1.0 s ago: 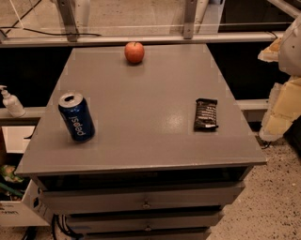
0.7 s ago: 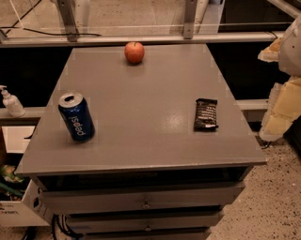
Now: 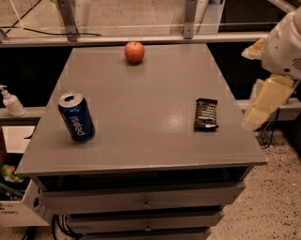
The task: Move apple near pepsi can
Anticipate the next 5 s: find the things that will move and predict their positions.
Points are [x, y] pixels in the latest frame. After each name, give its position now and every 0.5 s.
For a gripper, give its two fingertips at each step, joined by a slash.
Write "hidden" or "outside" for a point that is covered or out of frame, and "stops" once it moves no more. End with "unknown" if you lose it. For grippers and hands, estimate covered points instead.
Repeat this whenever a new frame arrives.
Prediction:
robot gripper: [248, 127]/[243, 54] [214, 115]/[218, 56] [190, 106]/[202, 57] [177, 101]/[193, 54] [164, 96]/[184, 50] [150, 84]/[171, 45] [137, 76]/[162, 43] [125, 69]/[153, 41] [115, 62]/[143, 41] [116, 58]/[140, 42] [124, 56]/[136, 45]

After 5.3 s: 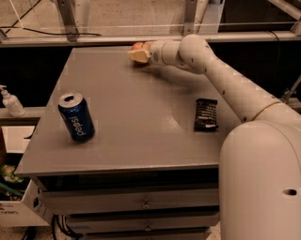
red apple: [141, 53] [138, 52] [128, 58] [118, 71] [113, 90] [110, 103] [105, 112] [100, 116] stops
blue pepsi can: [77, 117] [77, 117] [77, 117] [77, 117] [77, 117] [77, 117] [77, 117] [70, 119] stops
robot gripper: [129, 55]/[134, 47] [126, 55]/[130, 48] [117, 62]/[120, 52] [107, 76]/[110, 63] [103, 98]/[104, 82] [101, 112]/[102, 93] [97, 122]/[97, 101] [93, 127]/[92, 105] [92, 130]/[90, 106] stops

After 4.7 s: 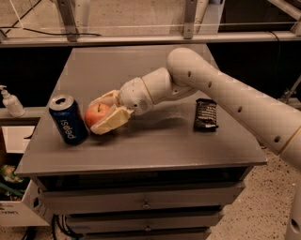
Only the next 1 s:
robot gripper: [93, 130]/[90, 105] [98, 132]/[92, 100] [114, 135]/[99, 87]

